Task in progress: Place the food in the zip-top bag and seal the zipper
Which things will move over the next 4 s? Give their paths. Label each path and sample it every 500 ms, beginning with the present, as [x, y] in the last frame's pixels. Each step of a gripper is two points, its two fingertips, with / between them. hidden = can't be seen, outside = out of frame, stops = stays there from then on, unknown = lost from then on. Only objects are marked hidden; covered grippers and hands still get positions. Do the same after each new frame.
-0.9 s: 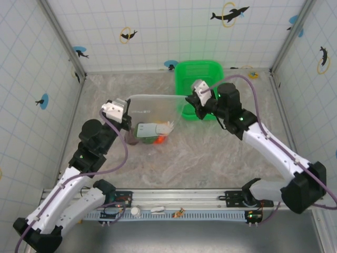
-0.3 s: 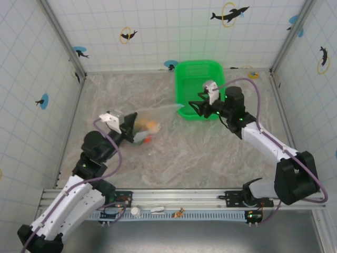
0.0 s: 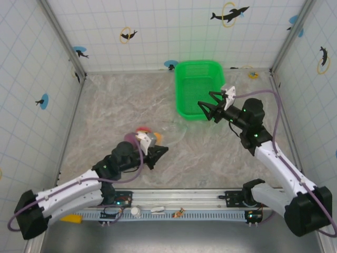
clear zip-top bag with food: [156, 141] [164, 150] stops
robot's left gripper: [167, 148]/[167, 148] [195, 158]/[205, 174] [178, 132]/[194, 147] [128, 115]/[147, 119] [96, 139]/[114, 135] [99, 136]/[116, 132] stops
robot's right gripper: [199, 102]/[209, 94] [217, 99]/[232, 97] [219, 109]/[239, 107] [224, 141]/[242, 139] [239, 129]/[258, 133] [233, 128]/[251, 130] stops

